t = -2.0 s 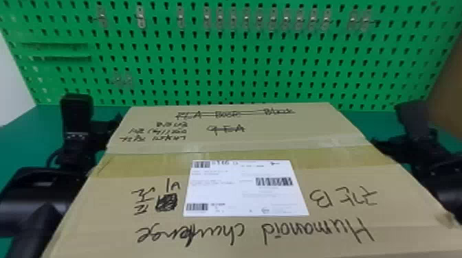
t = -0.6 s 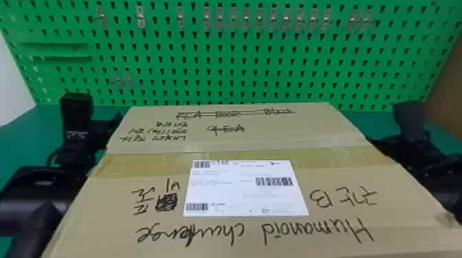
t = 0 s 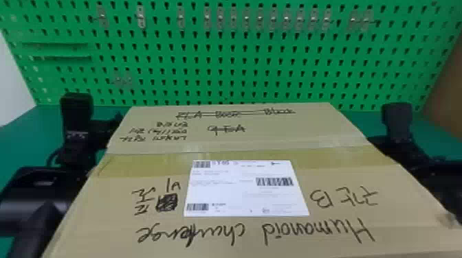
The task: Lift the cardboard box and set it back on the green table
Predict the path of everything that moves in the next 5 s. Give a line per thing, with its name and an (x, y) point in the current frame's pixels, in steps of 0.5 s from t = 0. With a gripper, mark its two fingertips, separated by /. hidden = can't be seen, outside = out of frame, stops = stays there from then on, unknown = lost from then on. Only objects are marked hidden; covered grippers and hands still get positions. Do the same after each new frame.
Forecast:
left gripper: (120, 114)/(84, 116) (121, 117)/(85, 120) (126, 117)/(90, 121) (132, 118)/(96, 121) (136, 119)/(101, 121) (140, 118)/(105, 121) (142, 117)/(107, 120) (142, 118)/(108, 121) (142, 118)/(108, 121) (143, 118)/(108, 121) (143, 113)/(108, 116)
right gripper: (354, 140)/(393, 129) (349, 141)/(388, 130) (342, 141)/(381, 130) (338, 142)/(377, 131) (334, 142)/(372, 131) (329, 143)/(367, 132) (326, 143)/(363, 132) (321, 144)/(358, 133) (318, 144)/(354, 133) (316, 143)/(352, 132) (315, 137)/(351, 126)

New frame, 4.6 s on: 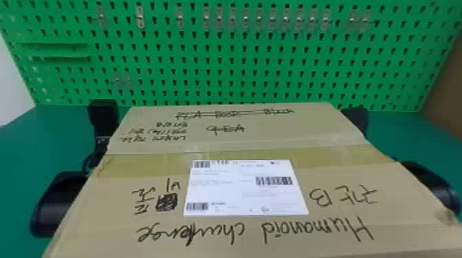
cardboard box: (243, 187) (243, 185) (243, 183) (243, 182) (241, 183) (240, 182) (240, 178) (240, 174) (240, 171) (240, 168) (240, 165)
left gripper: (143, 118)/(108, 121) (143, 111)/(108, 114) (143, 104)/(108, 108) (143, 97)/(107, 102) (142, 95)/(106, 100) (142, 93)/(106, 99) (141, 88)/(105, 93) (141, 82)/(104, 88) (140, 77)/(103, 83) (140, 74)/(102, 79) (139, 69)/(100, 74)
right gripper: (315, 143)/(352, 132) (315, 136)/(351, 125) (314, 129)/(351, 117) (313, 122)/(350, 111) (311, 122)/(348, 110) (310, 121)/(347, 109) (310, 116)/(347, 105) (310, 111)/(347, 100) (311, 107)/(348, 95) (311, 103)/(348, 91) (312, 99)/(349, 87)

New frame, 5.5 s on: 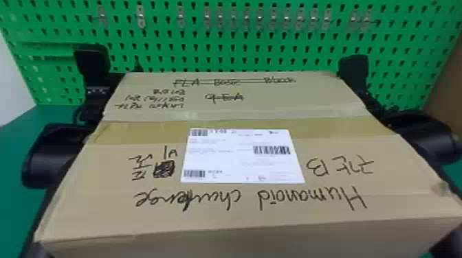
cardboard box: (240, 161) (240, 157) (239, 155) (239, 158) (239, 162) (238, 167) (239, 174) (241, 181) stops
left gripper: (138, 63)/(98, 66) (137, 57)/(96, 61) (136, 54)/(96, 58) (137, 58)/(97, 62) (137, 63)/(98, 67) (138, 69)/(99, 73) (139, 76)/(101, 81) (140, 81)/(102, 87) (141, 84)/(104, 91) (142, 88)/(105, 94) (142, 91)/(104, 96)
right gripper: (311, 92)/(349, 81) (312, 86)/(350, 75) (312, 83)/(351, 72) (311, 87)/(349, 75) (310, 93)/(348, 81) (310, 99)/(347, 87) (309, 107)/(346, 95) (310, 112)/(347, 100) (312, 116)/(349, 104) (313, 119)/(350, 108) (314, 122)/(351, 111)

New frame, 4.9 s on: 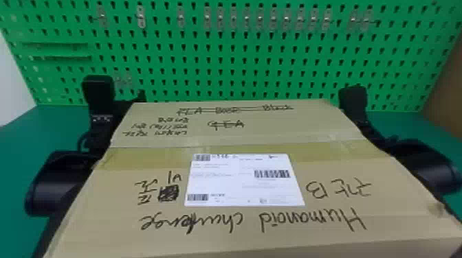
left gripper: (142, 91)/(105, 96) (140, 94)/(103, 99) (133, 94)/(96, 99) (123, 96)/(85, 100) (111, 99)/(72, 102) (104, 98)/(64, 102) (96, 98)/(56, 102) (94, 97)/(54, 101) (96, 98)/(56, 101) (98, 99)/(58, 103) (101, 99)/(60, 103)
right gripper: (313, 122)/(350, 110) (318, 125)/(355, 113) (329, 125)/(367, 115) (344, 125)/(383, 114) (363, 125)/(404, 114) (373, 126)/(415, 114) (384, 126)/(426, 115) stops

